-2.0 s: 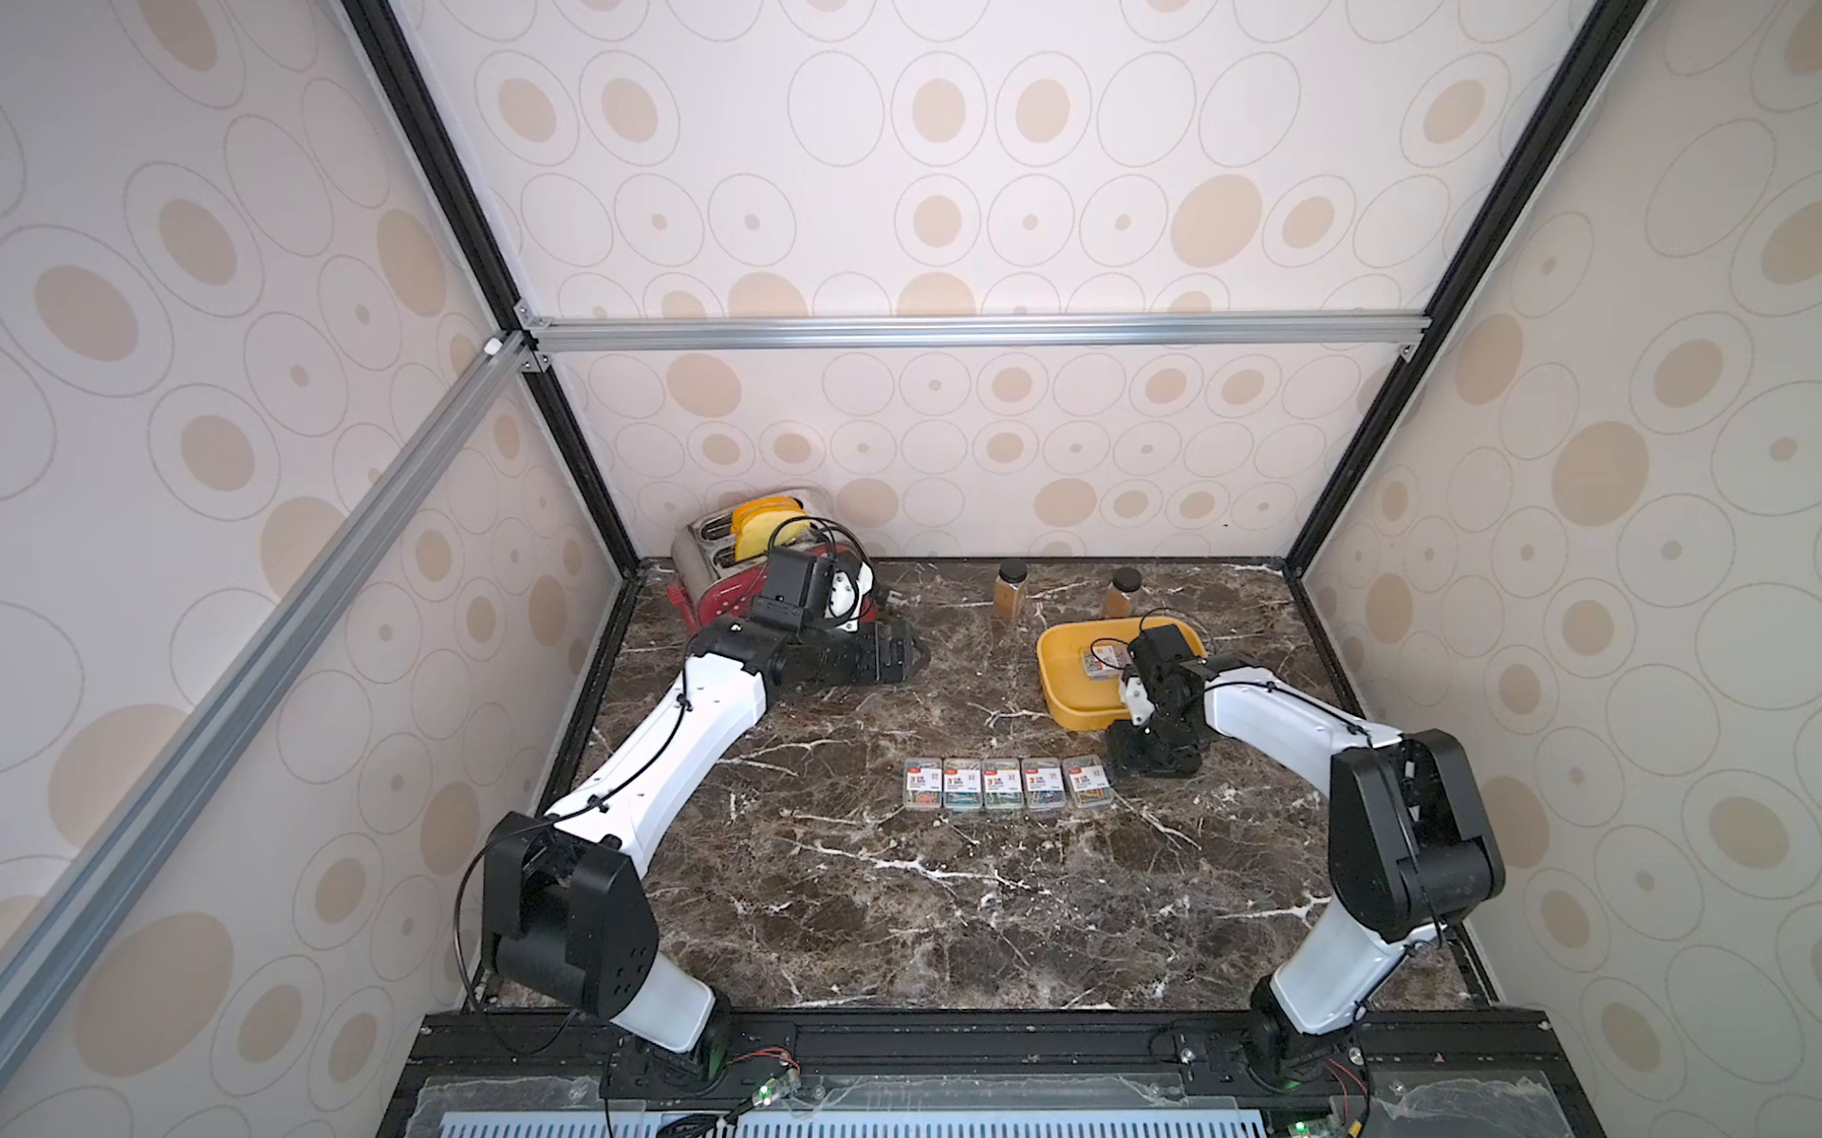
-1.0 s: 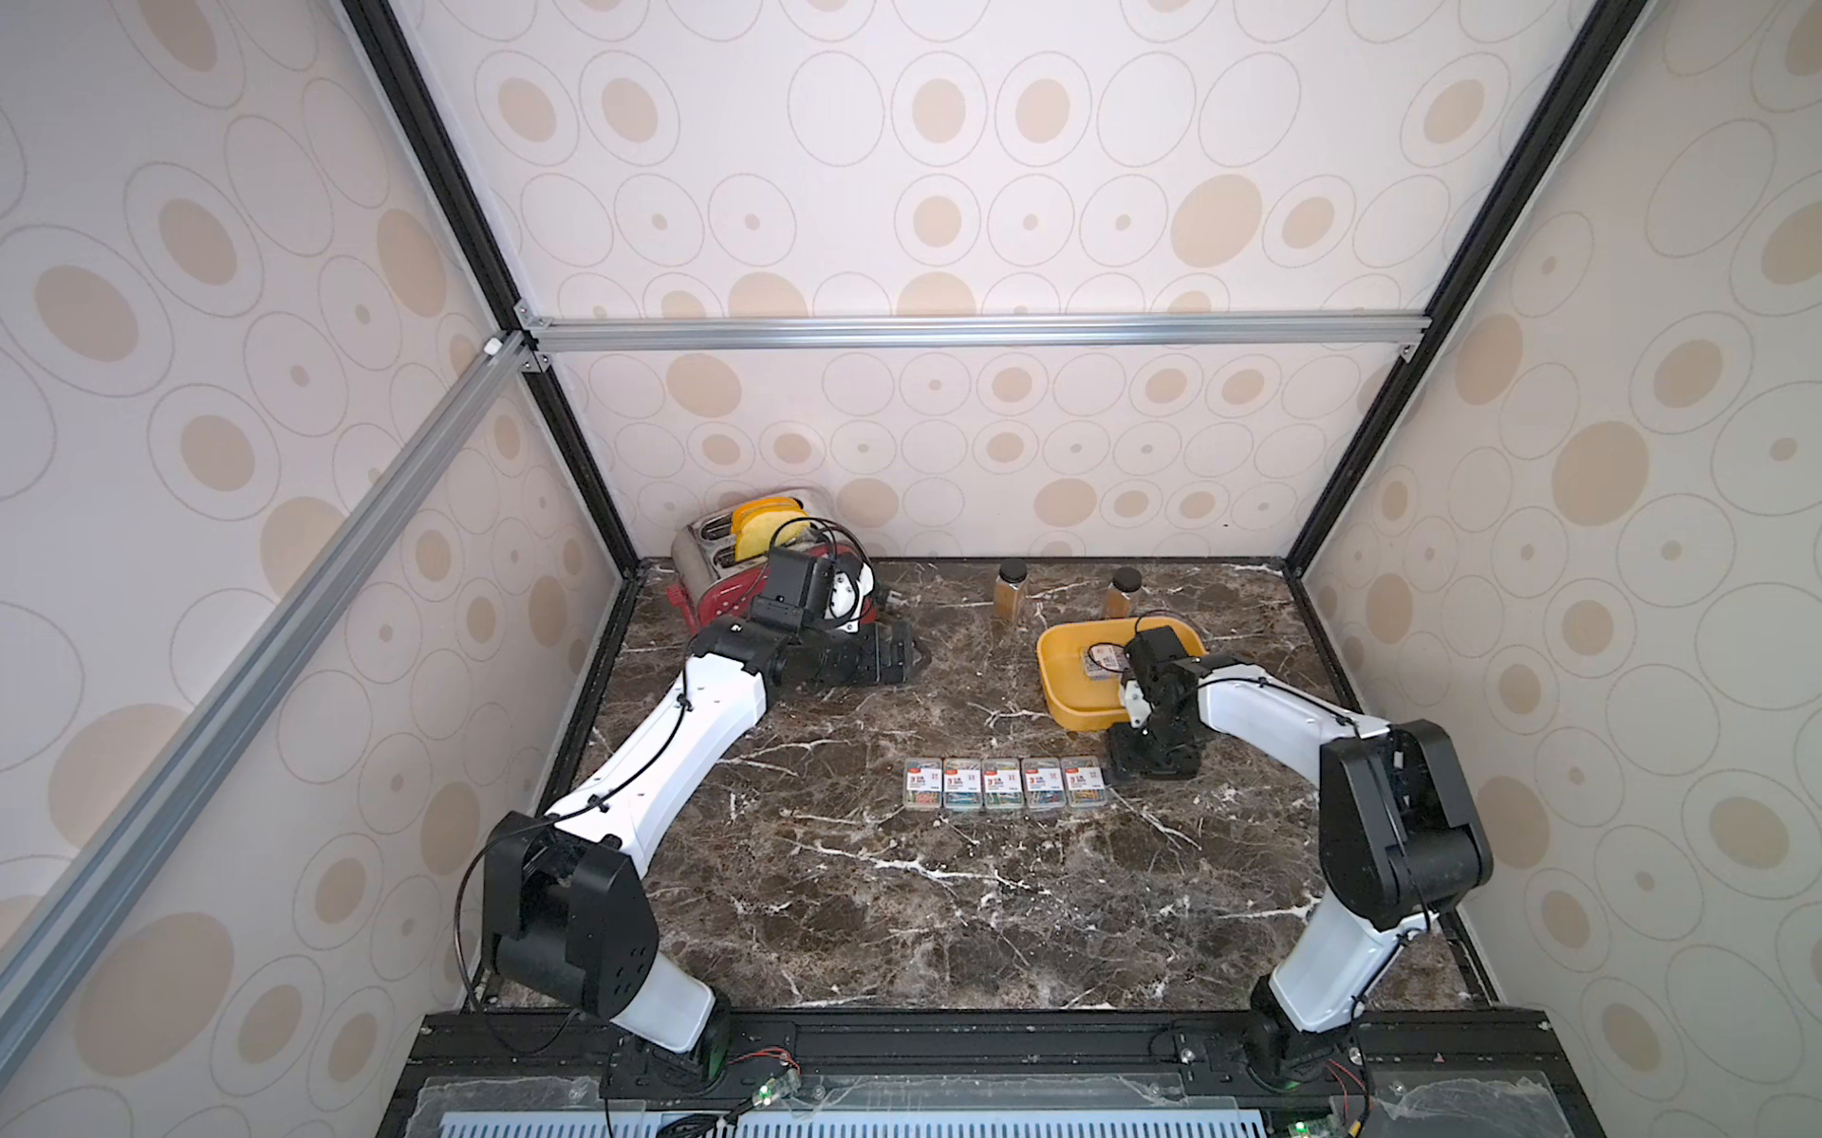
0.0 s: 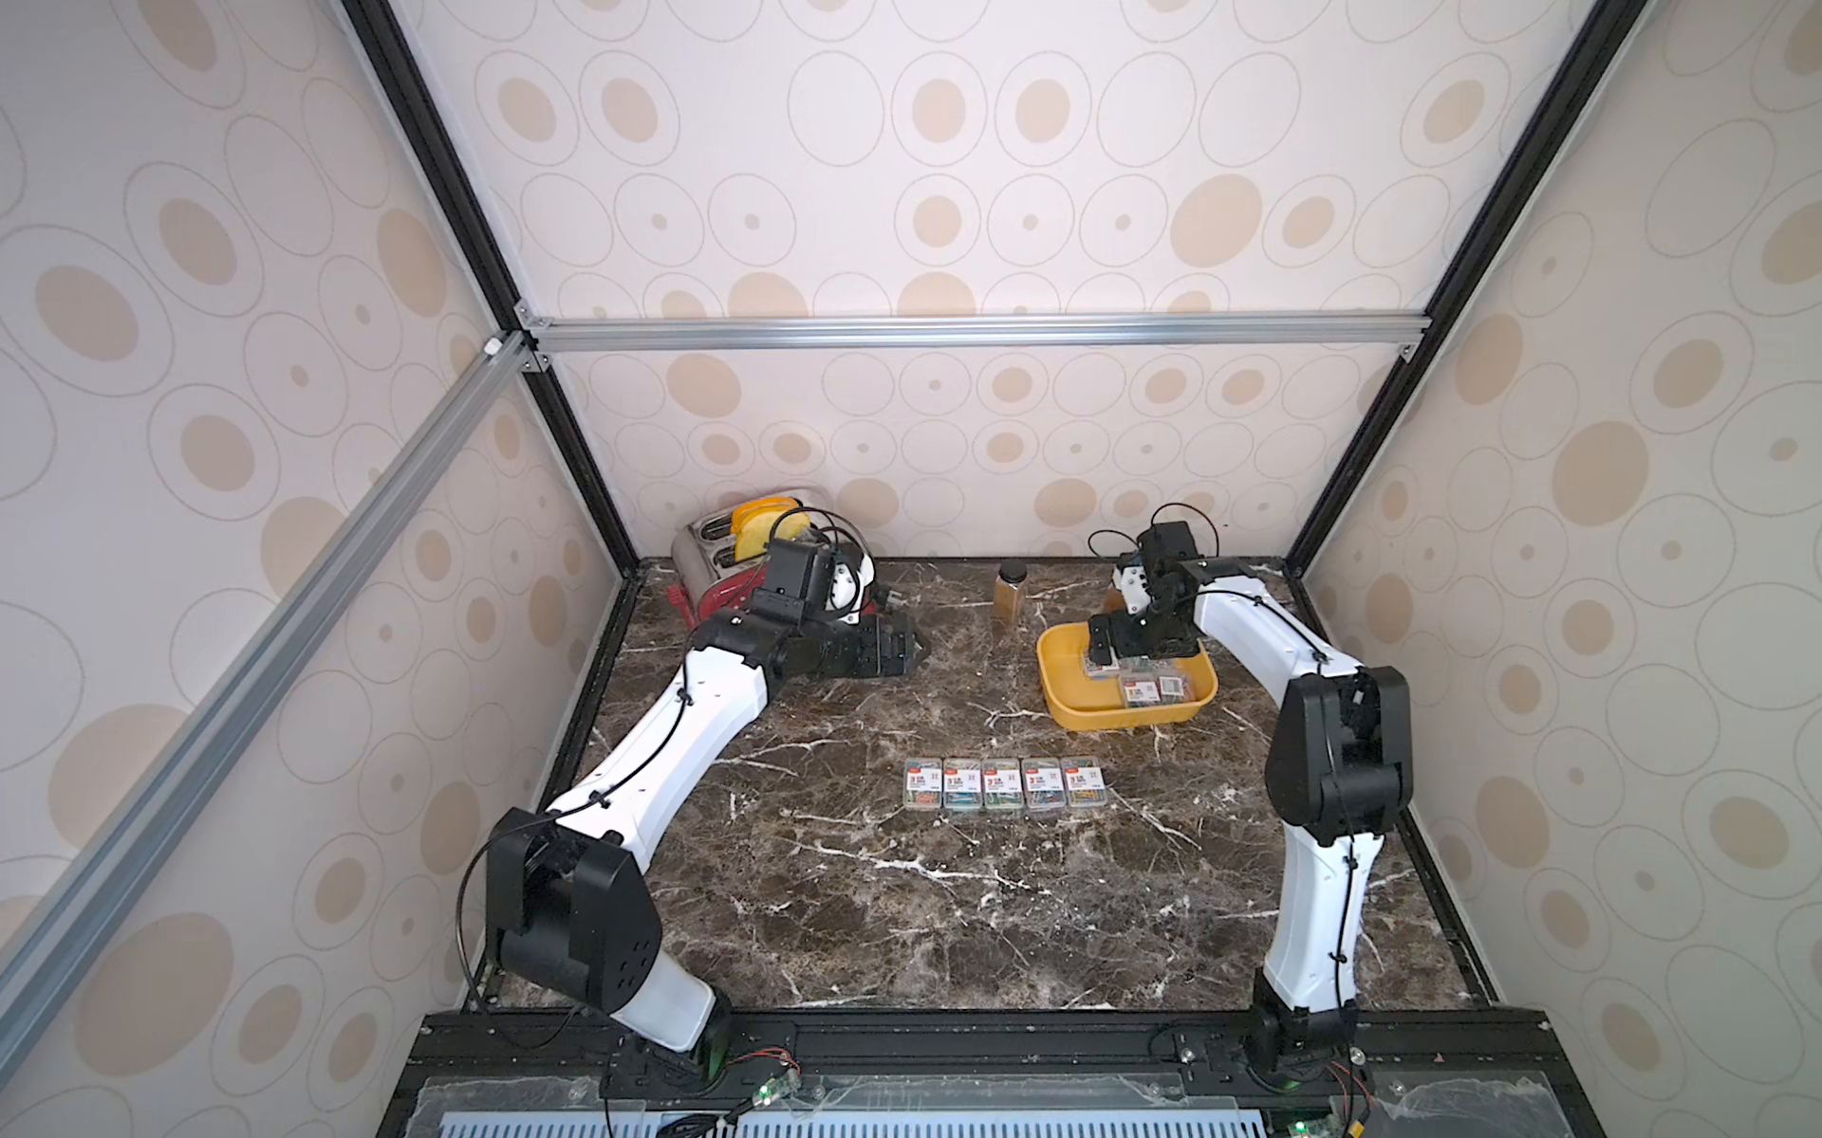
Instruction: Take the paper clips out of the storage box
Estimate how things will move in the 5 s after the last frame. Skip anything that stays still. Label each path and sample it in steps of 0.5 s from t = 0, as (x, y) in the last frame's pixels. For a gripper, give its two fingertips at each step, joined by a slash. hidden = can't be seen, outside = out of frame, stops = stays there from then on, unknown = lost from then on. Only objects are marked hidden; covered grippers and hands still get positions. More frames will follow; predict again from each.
clear box of green paper clips: (1142, 691) (1142, 691) (1142, 691) (1142, 691) (1140, 684) (1135, 664) (1129, 645) (1102, 640) (1073, 646) (1022, 666) (1005, 674)
robot's left gripper: (868, 657)/(928, 648) (869, 658)/(928, 648) (869, 657)/(928, 648) (870, 656)/(929, 646) (873, 655)/(931, 645) (874, 656)/(932, 645) (878, 653)/(934, 642) (908, 654)/(961, 654) (953, 682)/(1006, 692) stops
robot's right gripper: (1093, 652)/(1153, 652) (1080, 659)/(1135, 659) (1082, 658)/(1127, 659) (1098, 654)/(1156, 653) (1104, 681)/(1159, 682) (1111, 699)/(1148, 700) (1114, 653)/(1145, 657) (1086, 623)/(1117, 629) (1054, 626)/(1084, 636) (1001, 644)/(1029, 654) (978, 650)/(1006, 660)

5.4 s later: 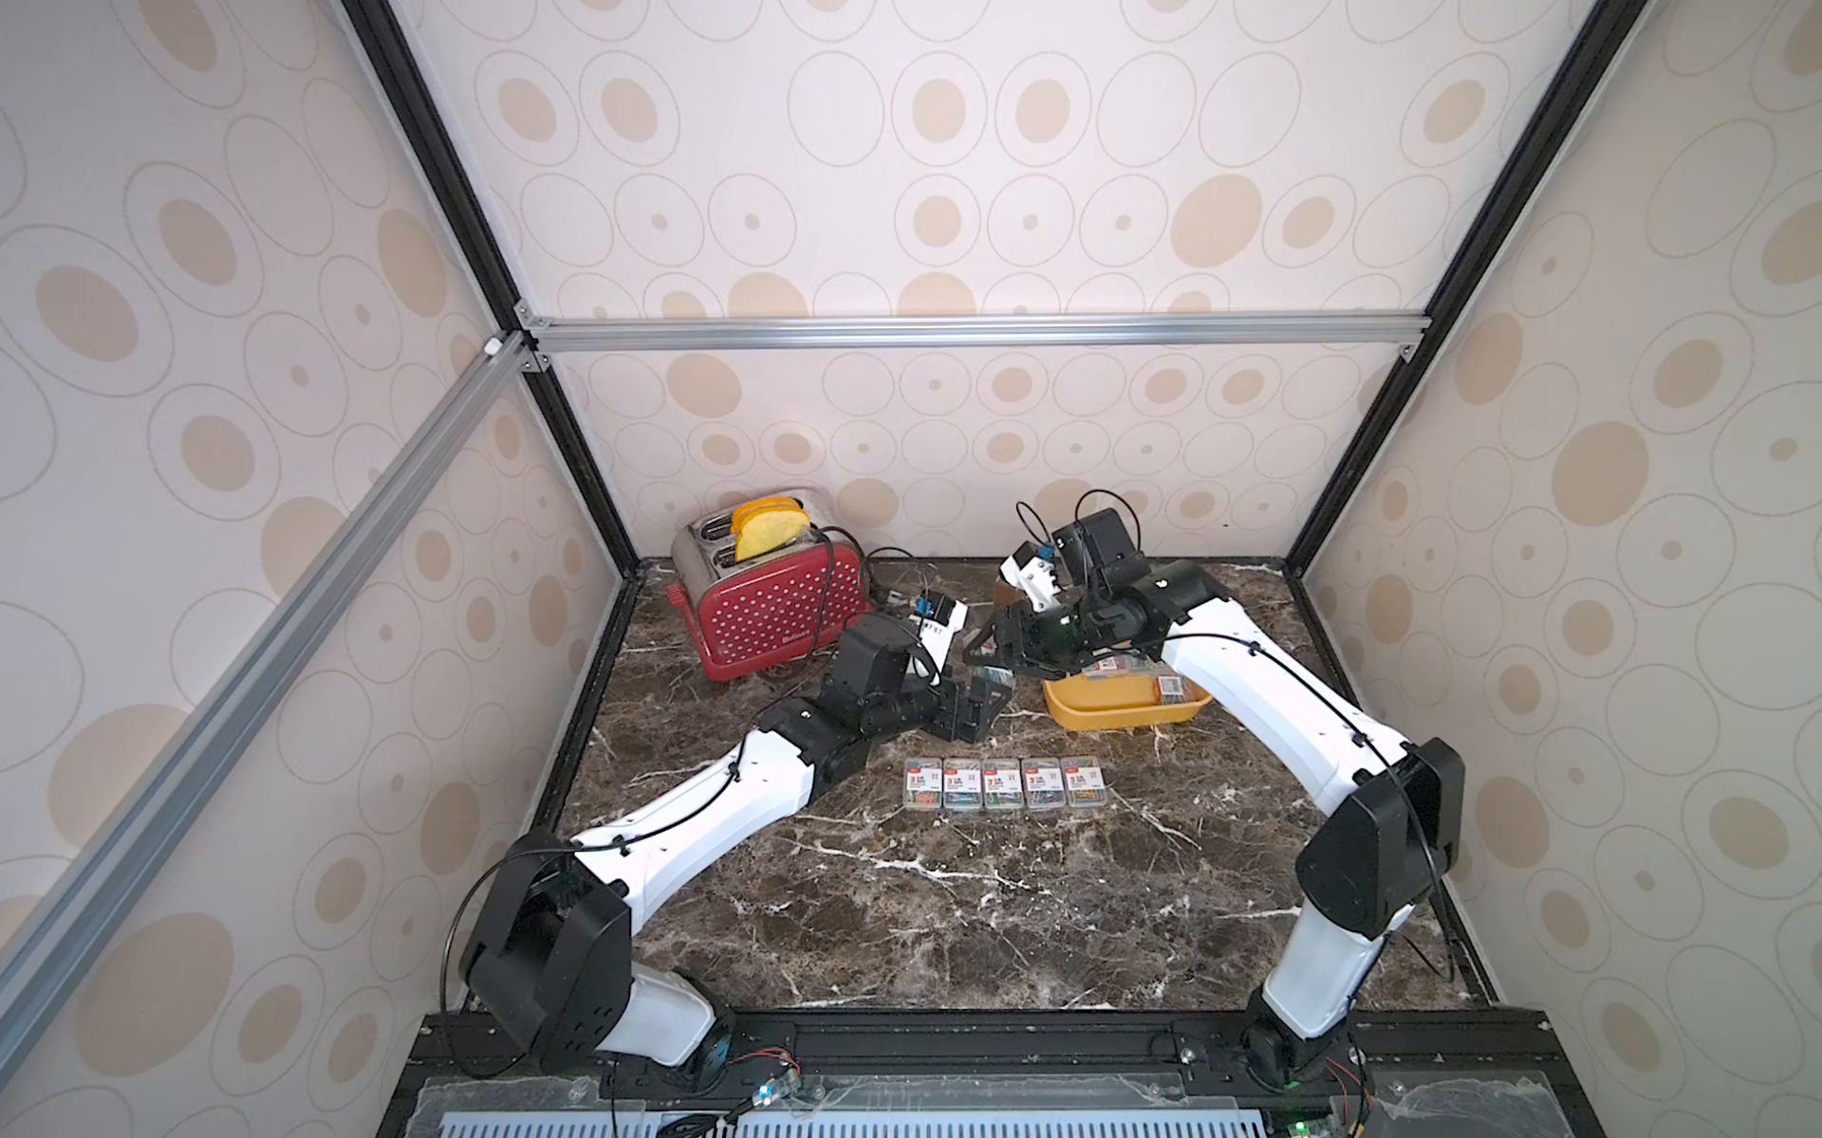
clear box of green paper clips: (991, 680) (985, 683) (974, 680) (967, 675) (957, 666) (945, 640) (965, 657) stops
robot's left gripper: (958, 678)/(1011, 696) (960, 679)/(998, 692) (943, 674)/(993, 681) (969, 676)/(985, 676) (955, 672)/(969, 672) (947, 671)/(958, 668) (964, 687)/(972, 684) stops
robot's right gripper: (968, 655)/(994, 666) (961, 660)/(987, 670) (955, 658)/(981, 666) (952, 652)/(976, 659) (943, 648)/(971, 656) (968, 621)/(983, 638) (967, 608)/(967, 621) (968, 623)/(964, 635) (963, 629)/(959, 638) (960, 653)/(958, 658) (959, 651)/(958, 655)

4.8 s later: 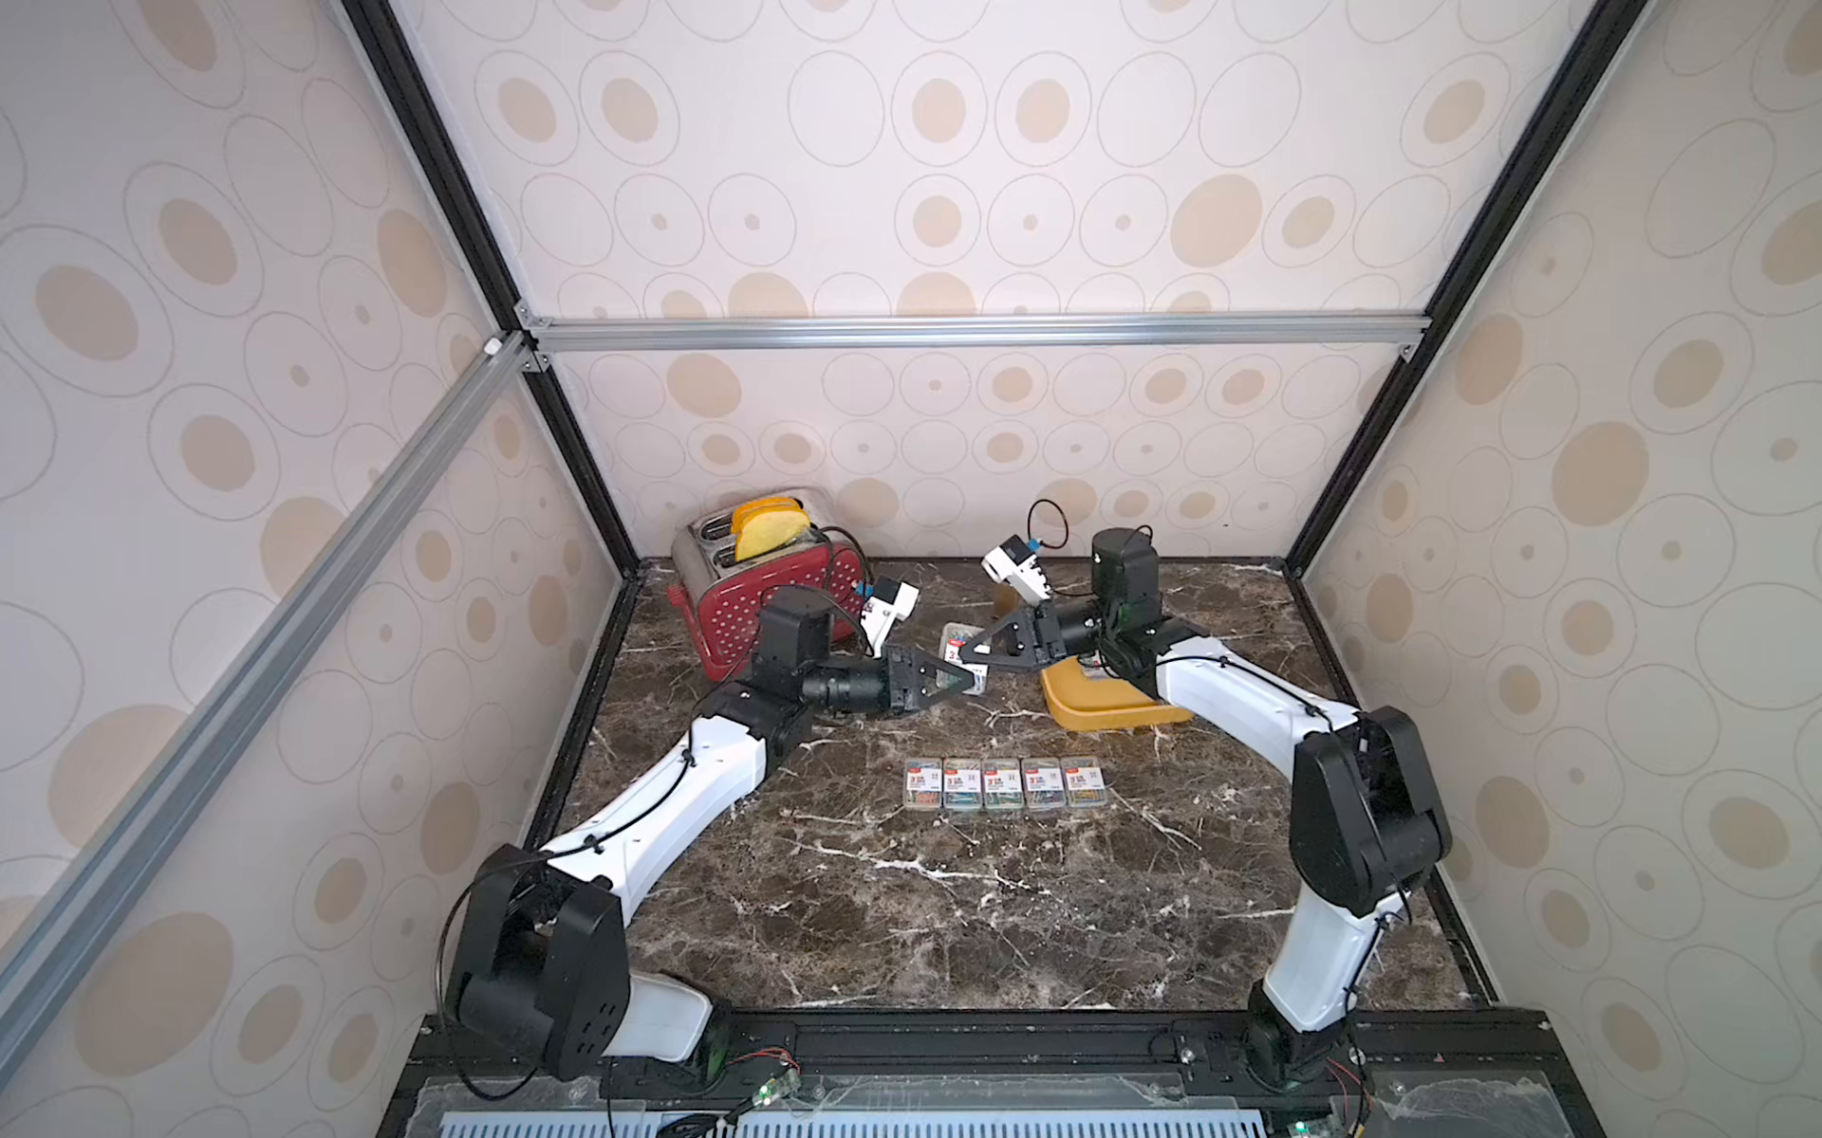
clear box of green paper clips: (962, 657) (954, 664) (945, 671) (943, 673) (942, 674) (939, 682) (931, 699) (904, 749) (888, 781) stops
robot's left gripper: (962, 687)/(968, 683) (896, 684)/(941, 680) (885, 687)/(943, 700) (899, 684)/(956, 698) (914, 685)/(962, 699) (927, 693)/(959, 703) (914, 694)/(947, 703) (876, 766)/(909, 769) (868, 792)/(901, 793) stops
robot's right gripper: (962, 655)/(960, 659) (958, 644)/(963, 649) (942, 664)/(950, 671) (937, 668)/(946, 674) (937, 668)/(945, 675) (929, 675)/(938, 681) (923, 670)/(942, 681) (984, 665)/(1013, 681) (988, 681)/(1017, 696) stops

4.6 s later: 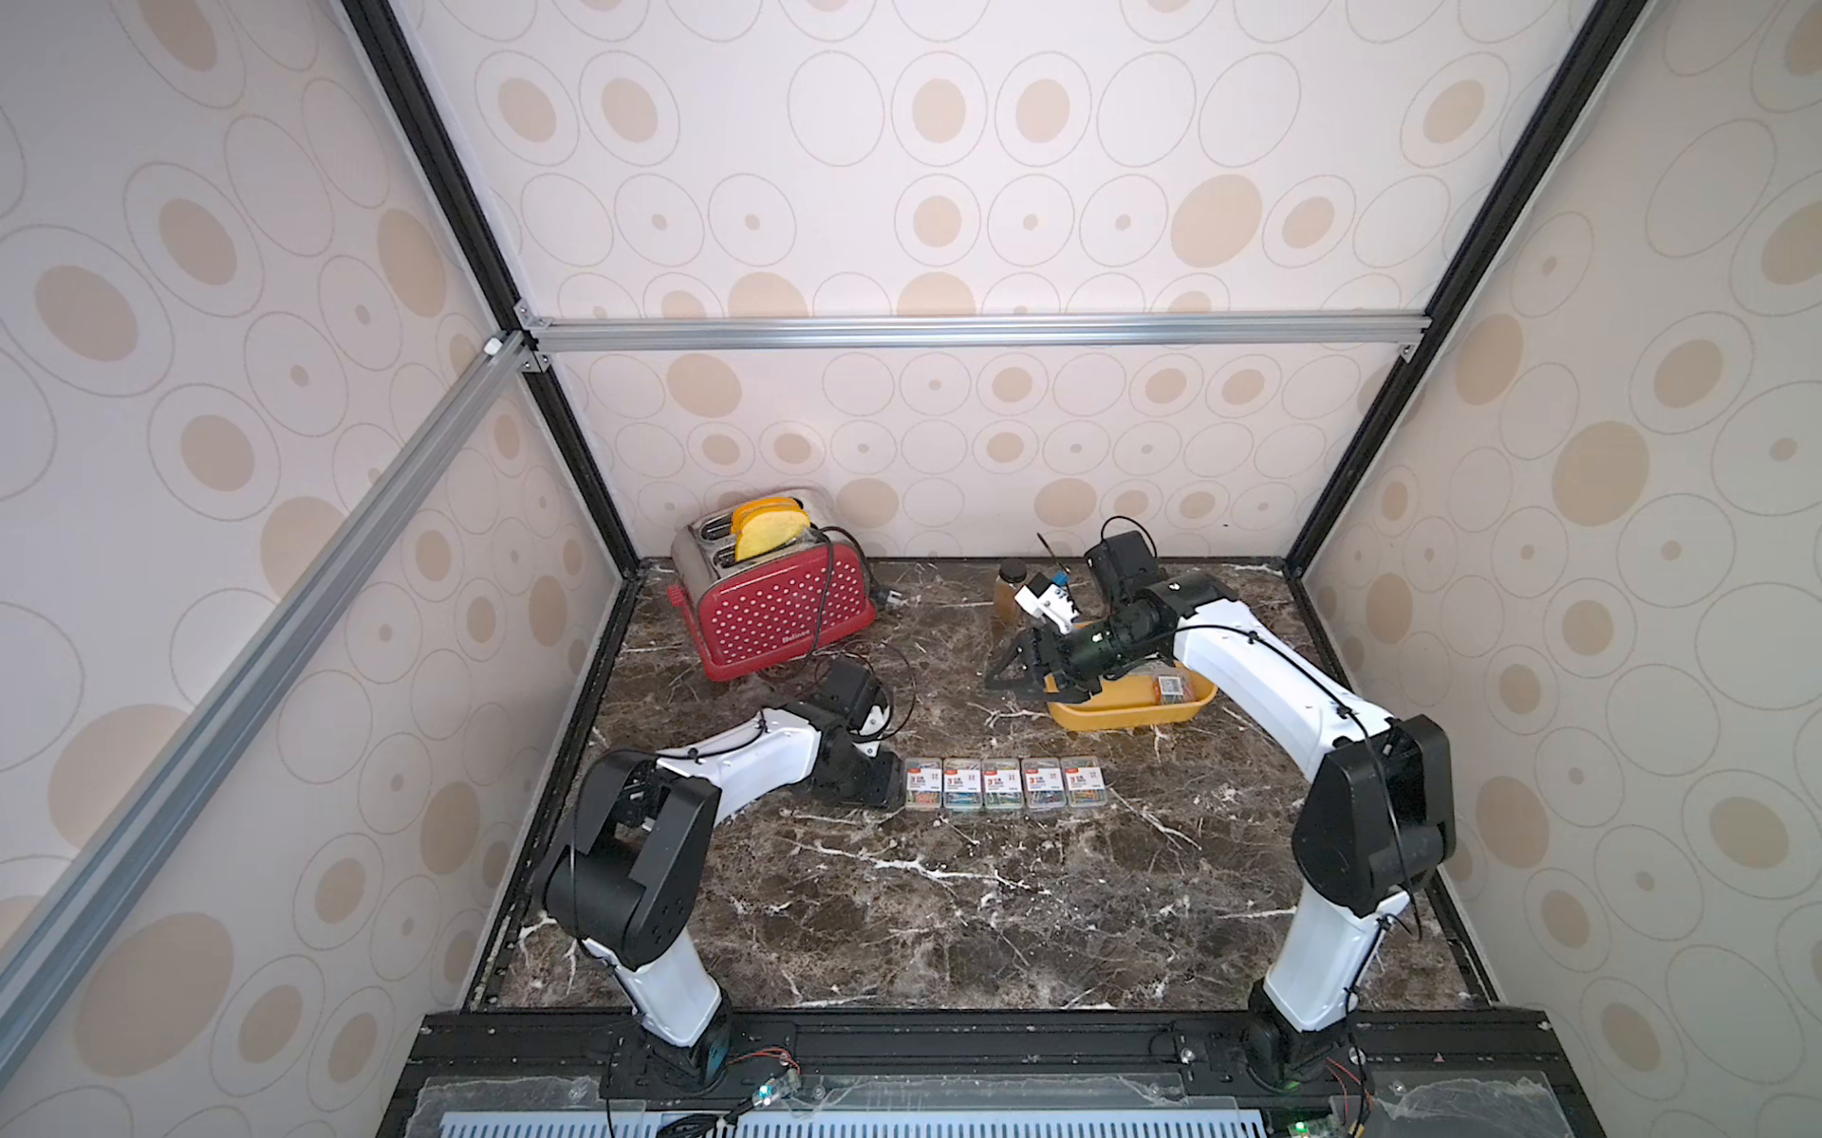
robot's left gripper: (870, 799)/(902, 799) (867, 801)/(907, 801) (862, 793)/(903, 791) (852, 783)/(875, 780) (848, 783)/(869, 781) (840, 778)/(860, 776) (844, 777)/(865, 775) (845, 774)/(868, 771) (834, 756)/(880, 753) (831, 736)/(872, 733) (842, 777)/(864, 774)
robot's right gripper: (988, 681)/(1016, 696) (988, 681)/(1015, 696) (987, 680)/(1014, 695) (987, 678)/(1016, 694) (992, 680)/(1023, 694) (993, 675)/(1025, 688) (993, 676)/(1026, 688) (994, 676)/(1027, 688) (1031, 661)/(1074, 669) (1070, 654)/(1116, 657) (1072, 657)/(1118, 659)

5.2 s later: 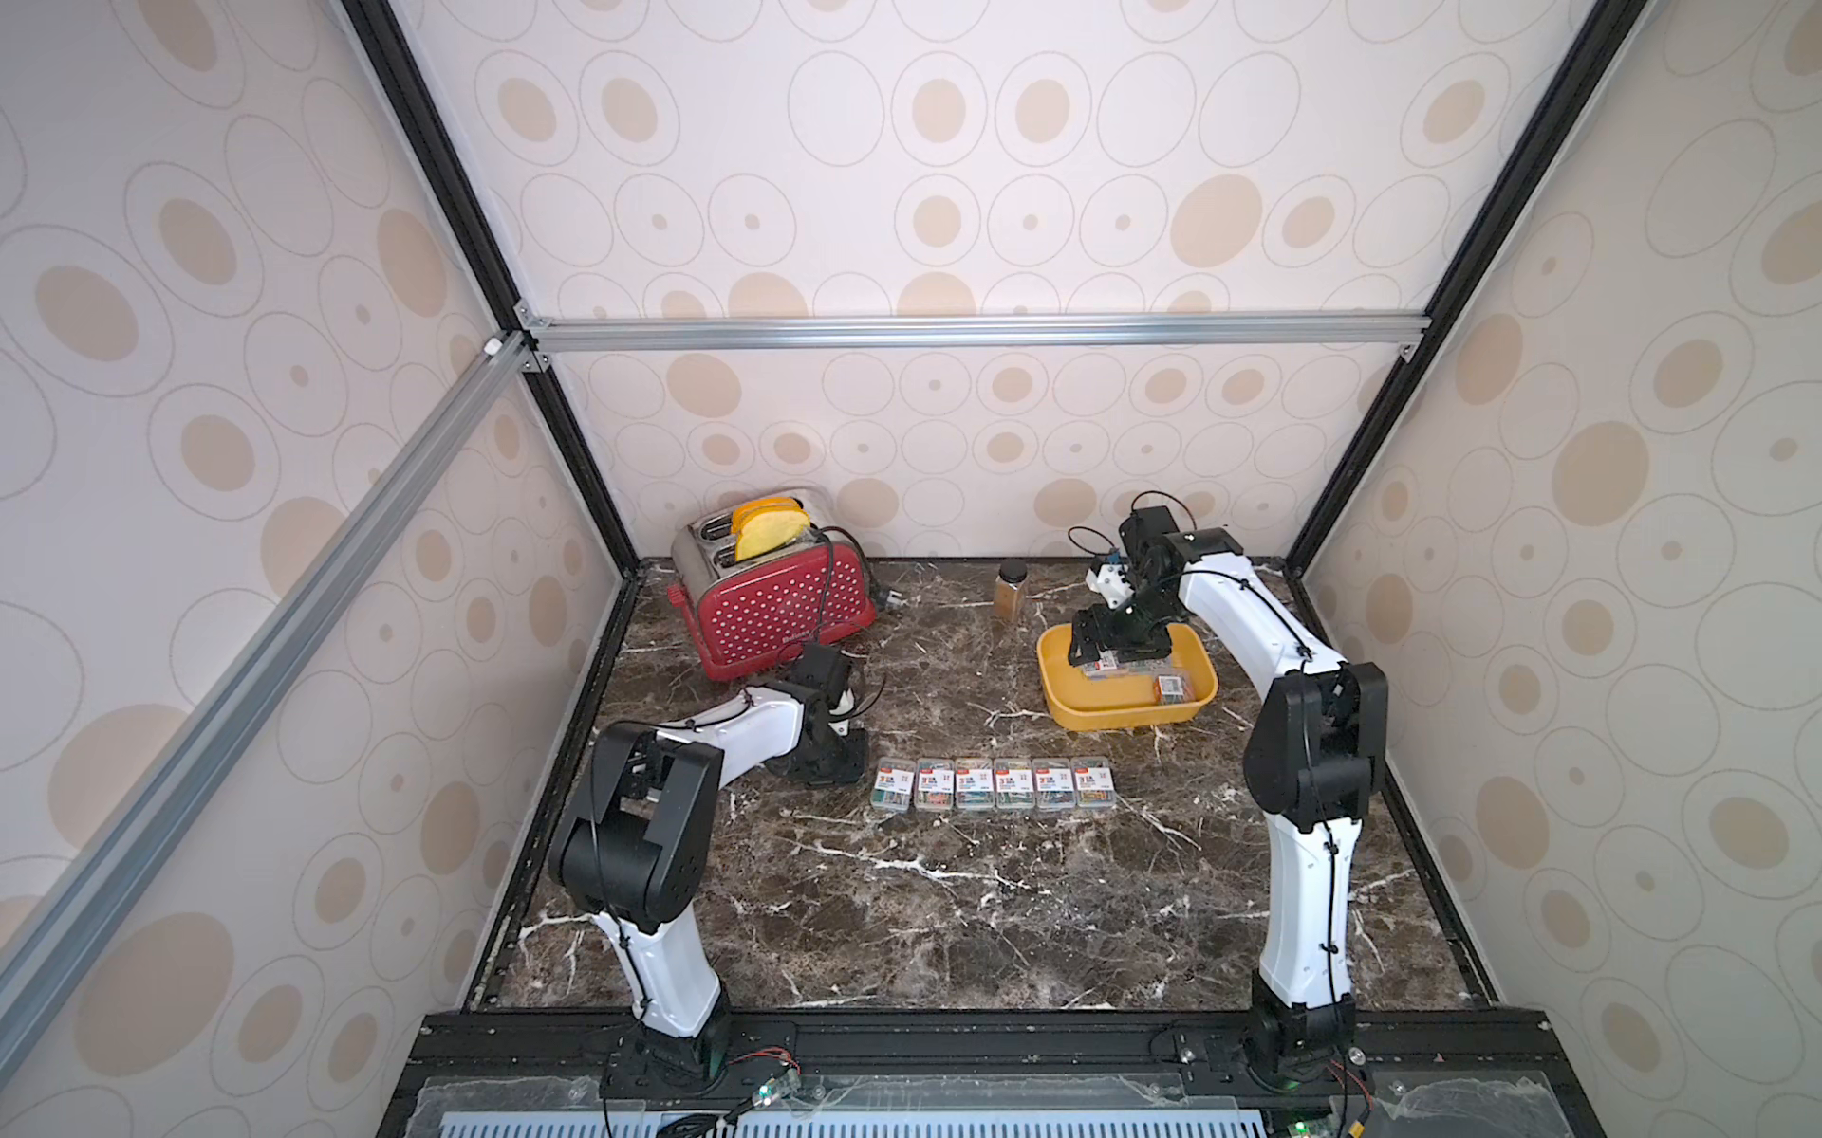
clear box of red paper clips: (1170, 688) (1170, 688) (1170, 688) (1170, 688) (1170, 688) (1169, 688) (1166, 688) (1155, 683) (1108, 653) (1061, 623) (1015, 595)
robot's left gripper: (846, 782)/(865, 778) (853, 785)/(872, 782) (850, 798)/(870, 794) (855, 805)/(876, 803) (831, 803)/(876, 800) (822, 732)/(887, 727) (829, 723)/(893, 718) (832, 722)/(895, 716) (837, 714)/(900, 708) (878, 688)/(927, 682) (918, 652)/(951, 634)
robot's right gripper: (1072, 657)/(1119, 660) (1071, 658)/(1118, 661) (1070, 658)/(1116, 661) (1070, 658)/(1116, 661) (1075, 658)/(1123, 660) (1115, 674)/(1176, 670) (1134, 686)/(1198, 684) (1131, 692)/(1177, 694) (1133, 660)/(1164, 664) (1074, 613)/(1095, 626) (982, 567)/(991, 583)

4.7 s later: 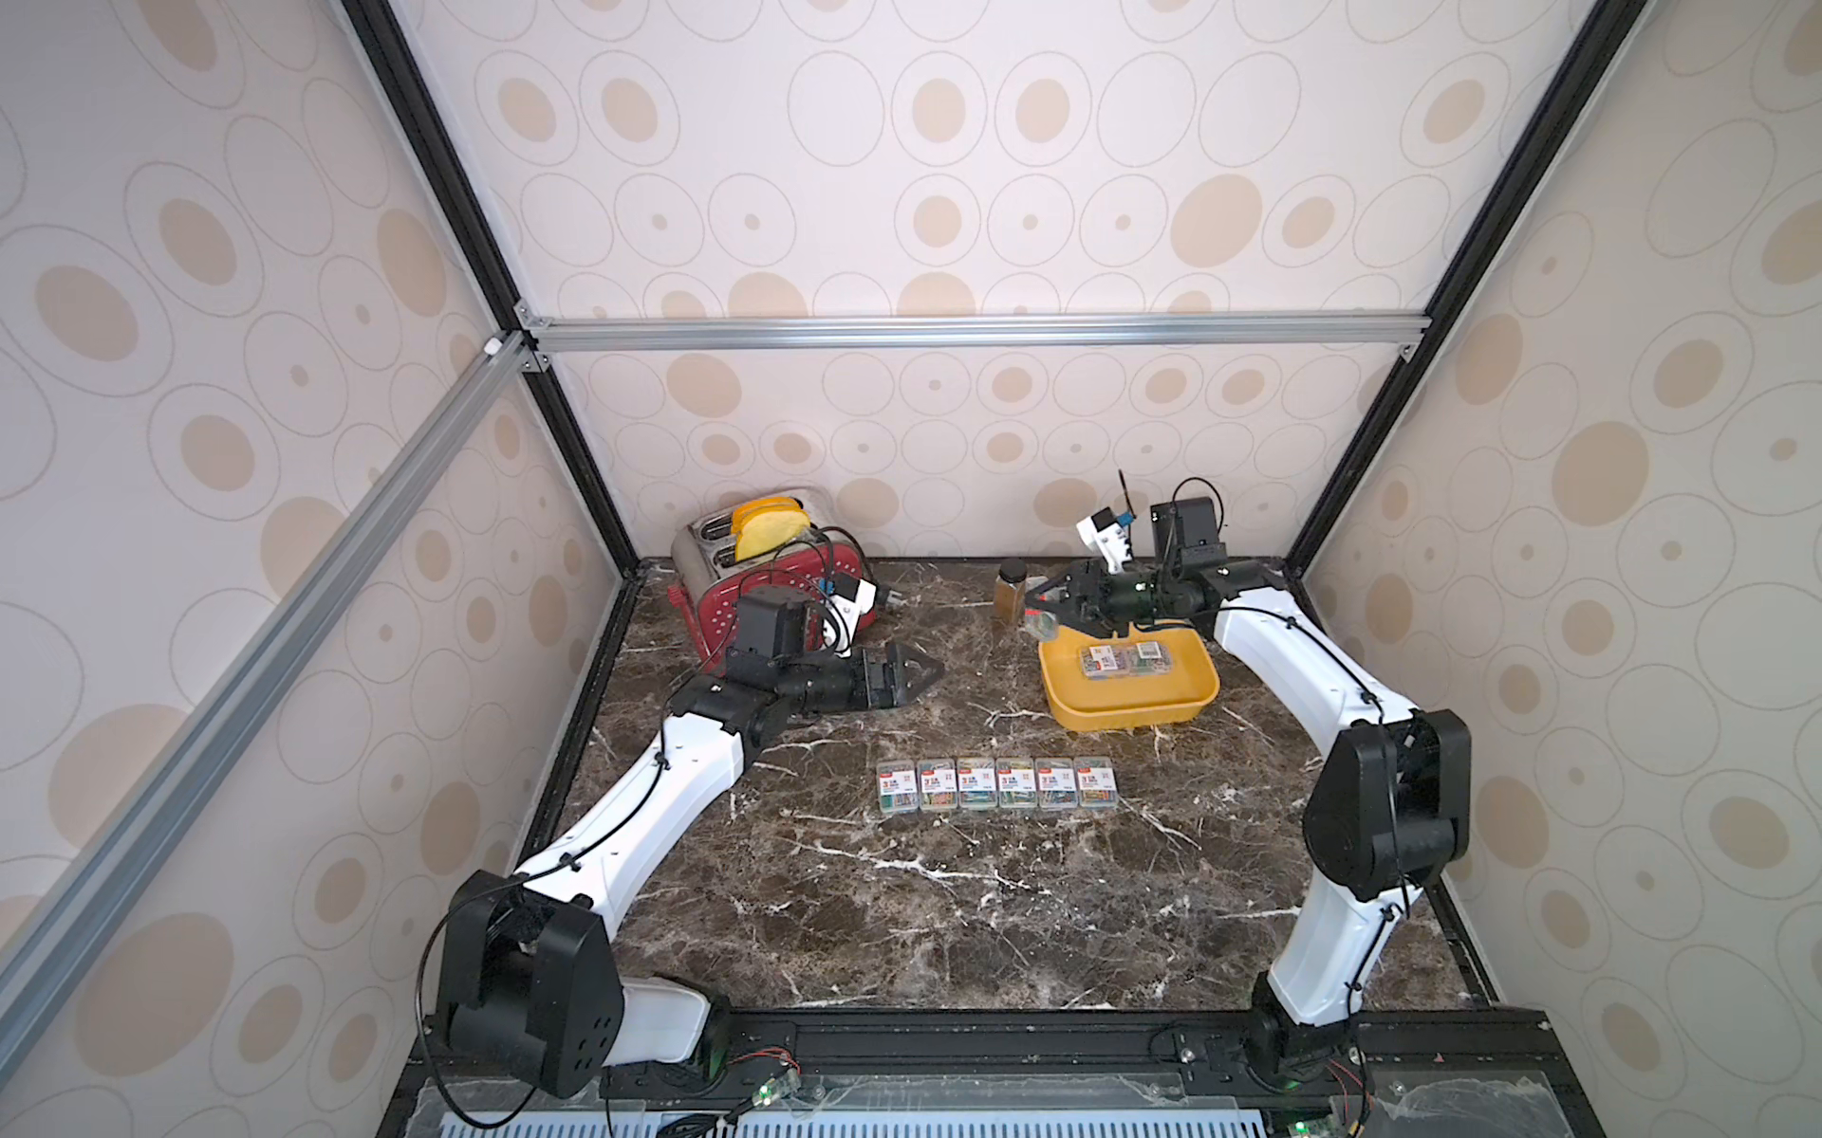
clear box of red paper clips: (1042, 612) (998, 583) (961, 560) (959, 556) (959, 568) (935, 617) (910, 662) (909, 674) (910, 684) stops
robot's left gripper: (897, 680)/(939, 670) (929, 636)/(957, 614) (949, 604)/(962, 583) (955, 593)/(963, 576) (957, 590)/(965, 576) (906, 648)/(933, 648) (891, 684)/(920, 693) (890, 692)/(918, 703) (891, 697)/(920, 710) stops
robot's right gripper: (1029, 599)/(1045, 614) (965, 560)/(972, 577) (948, 552)/(952, 570) (947, 550)/(948, 569) (948, 548)/(950, 568) (972, 561)/(988, 583) (956, 626)/(980, 637) (933, 647)/(958, 658) (909, 673)/(927, 681) stops

